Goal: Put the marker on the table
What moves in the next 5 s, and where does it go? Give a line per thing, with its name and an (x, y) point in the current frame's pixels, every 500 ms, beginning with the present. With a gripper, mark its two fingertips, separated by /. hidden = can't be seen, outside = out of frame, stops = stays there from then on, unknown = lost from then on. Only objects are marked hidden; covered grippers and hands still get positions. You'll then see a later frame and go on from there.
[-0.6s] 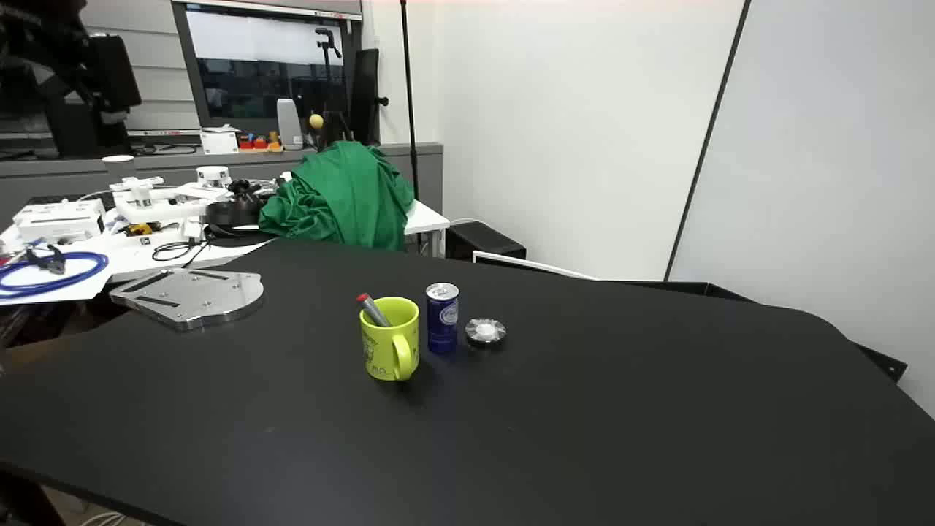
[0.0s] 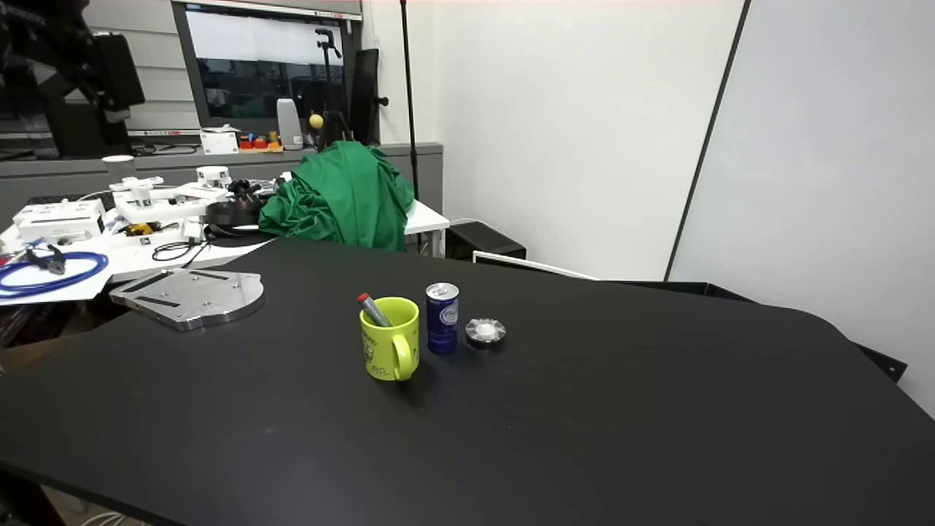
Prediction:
gripper: (116, 138)/(38, 111) (200, 122)/(127, 111) (295, 121)/(235, 133) (322, 143)/(269, 161) (347, 194)/(298, 212) (390, 255)/(341, 272) (395, 290)/(348, 303) (394, 285)/(349, 297) (389, 286)/(355, 295) (382, 291)/(348, 298) (382, 293)/(347, 299)

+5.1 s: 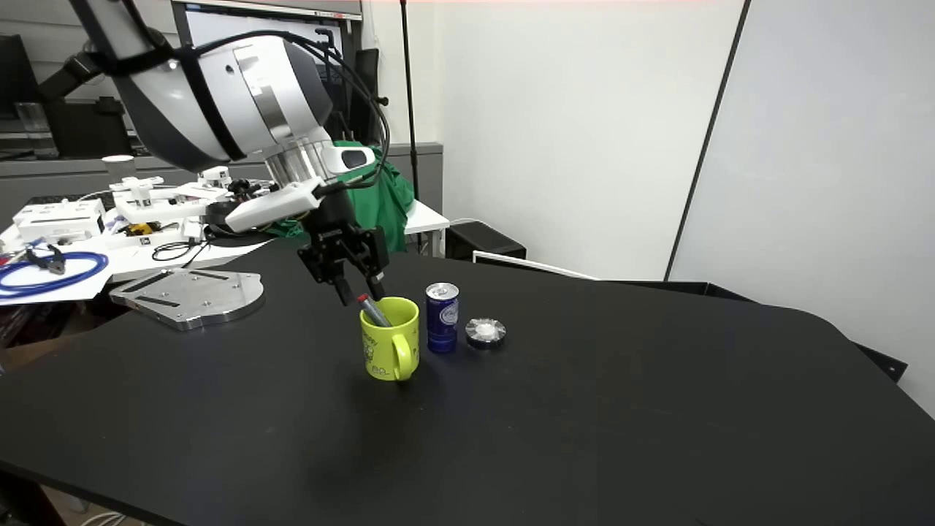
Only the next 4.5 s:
grey marker with red cap: (386, 329) (364, 283) (343, 238) (320, 200) (272, 266) (224, 332) (182, 390) (181, 400) stops
gripper: (379, 295)/(351, 300) (372, 296)/(361, 298) (360, 244)/(350, 245) (312, 161)/(301, 161) (234, 213)/(222, 211) (205, 320)/(193, 316) (214, 346)/(196, 340) (224, 326)/(180, 311) (237, 266)/(184, 250) (227, 223)/(165, 215)

